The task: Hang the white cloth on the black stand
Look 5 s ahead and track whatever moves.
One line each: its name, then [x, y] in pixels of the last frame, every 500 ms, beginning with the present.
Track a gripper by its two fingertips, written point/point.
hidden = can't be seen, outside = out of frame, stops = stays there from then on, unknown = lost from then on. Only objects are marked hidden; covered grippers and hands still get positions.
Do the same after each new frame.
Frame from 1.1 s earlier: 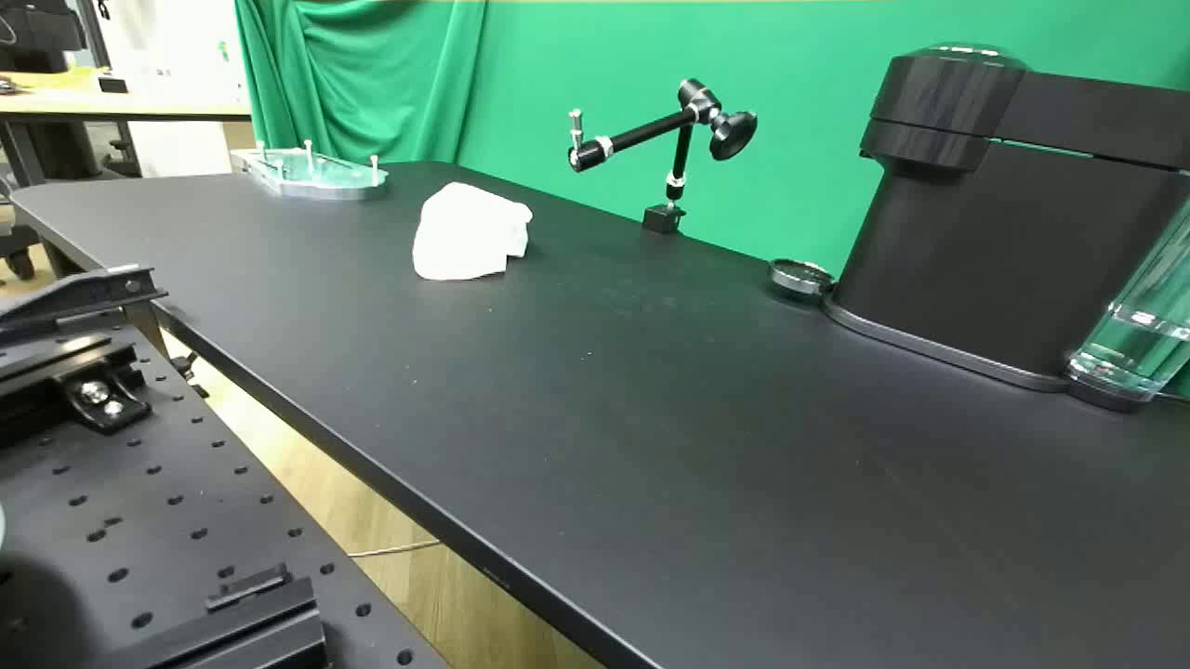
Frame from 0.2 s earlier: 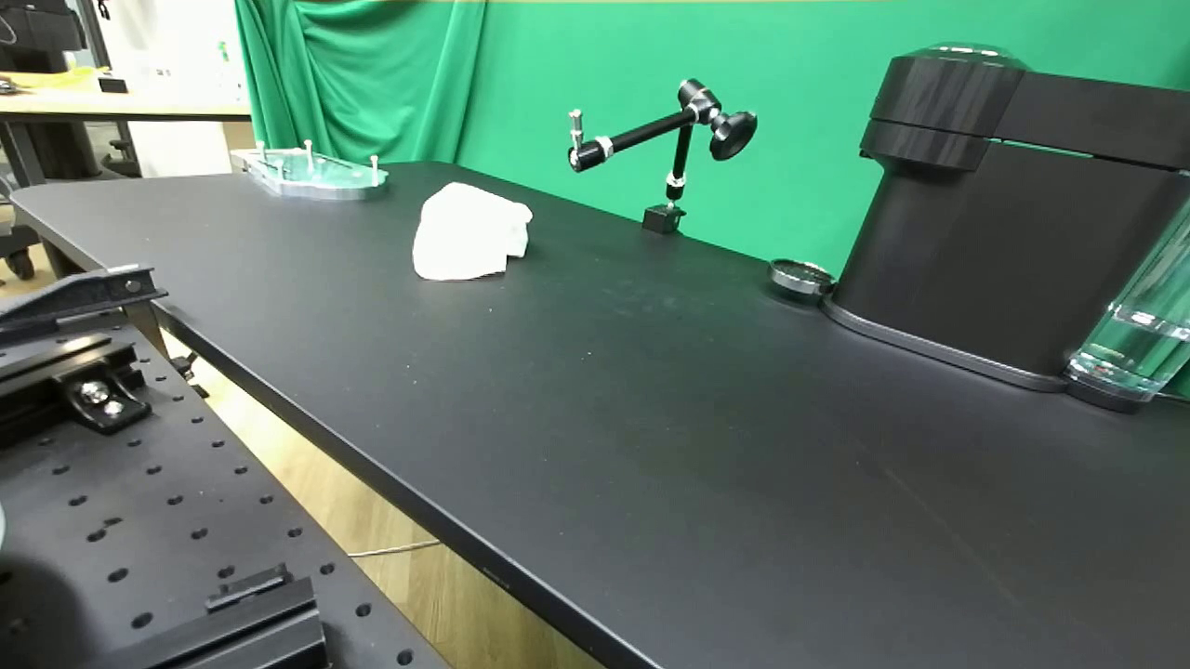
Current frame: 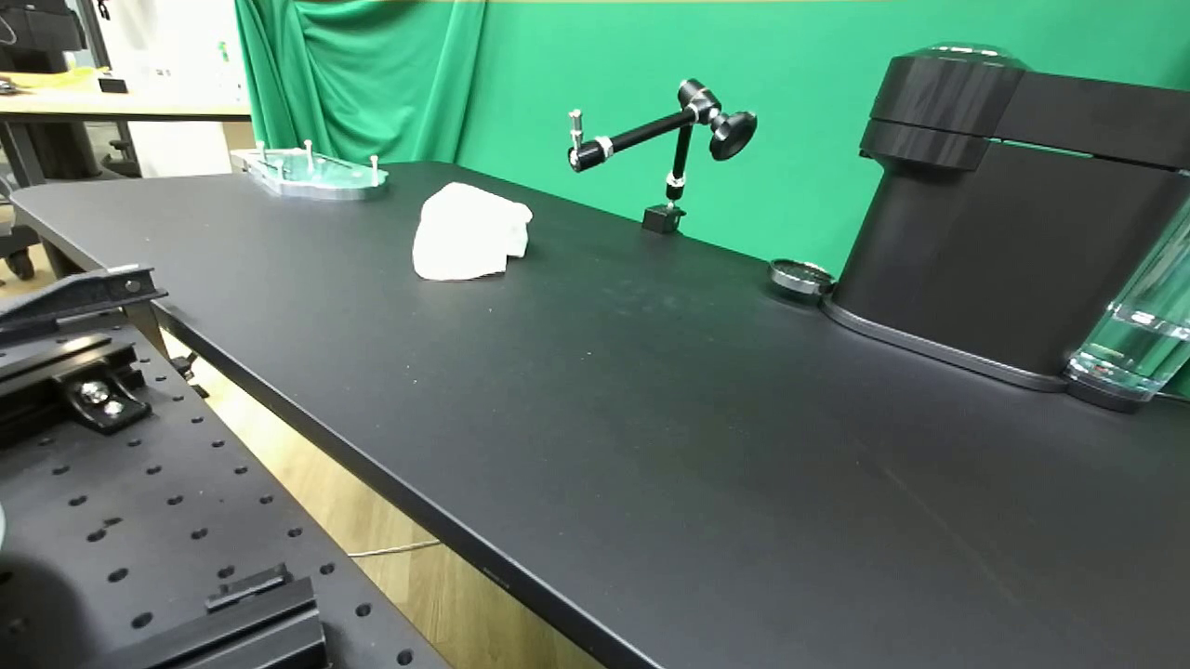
gripper: outside outside [598, 101]/[502, 97] [498, 158]/[412, 144] [506, 156]/[419, 141] [515, 159]/[429, 150] [542, 161]/[464, 163] [468, 192]/[395, 185] [484, 199]/[447, 197] [478, 211]/[477, 211] [483, 185]/[482, 185]

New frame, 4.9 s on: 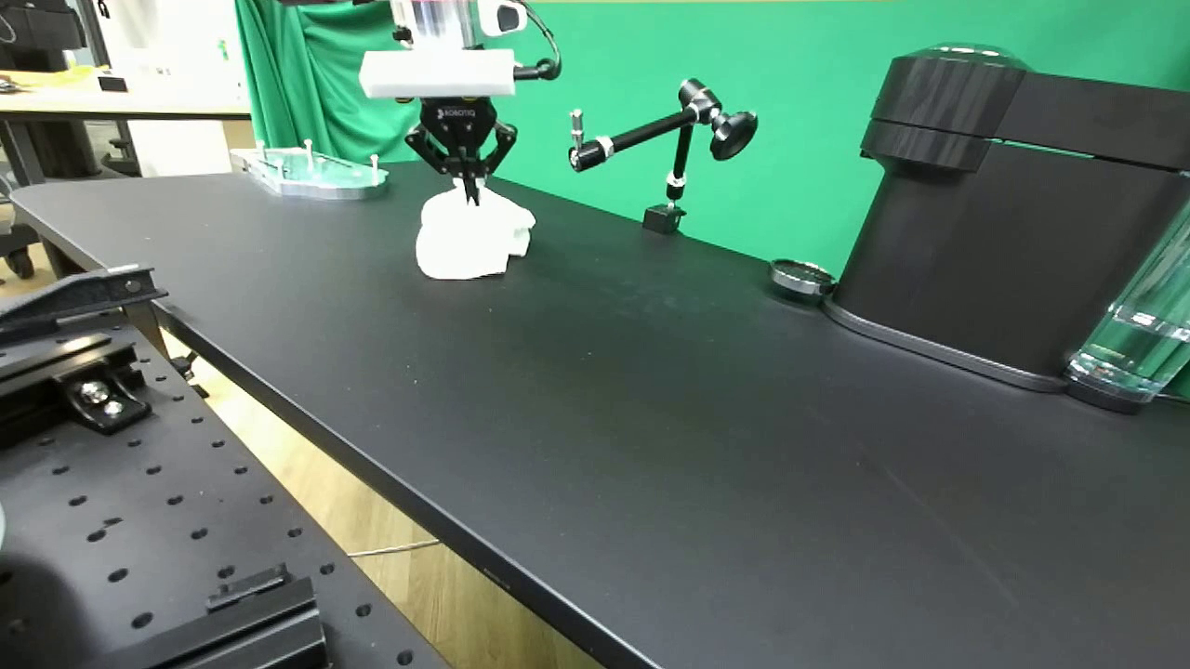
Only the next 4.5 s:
white cloth: [470, 230] [518, 189] [566, 147] [618, 125] [603, 125] [592, 133] [586, 150] [587, 160] [581, 173] [571, 175]
gripper: [474, 203]/[473, 203] [517, 113]/[516, 113] [581, 44]/[580, 45] outside [632, 17]/[631, 17] [639, 61]/[638, 62] [625, 75]/[624, 76] [643, 88]/[642, 88] [667, 118]/[645, 120] [659, 121]/[598, 127]

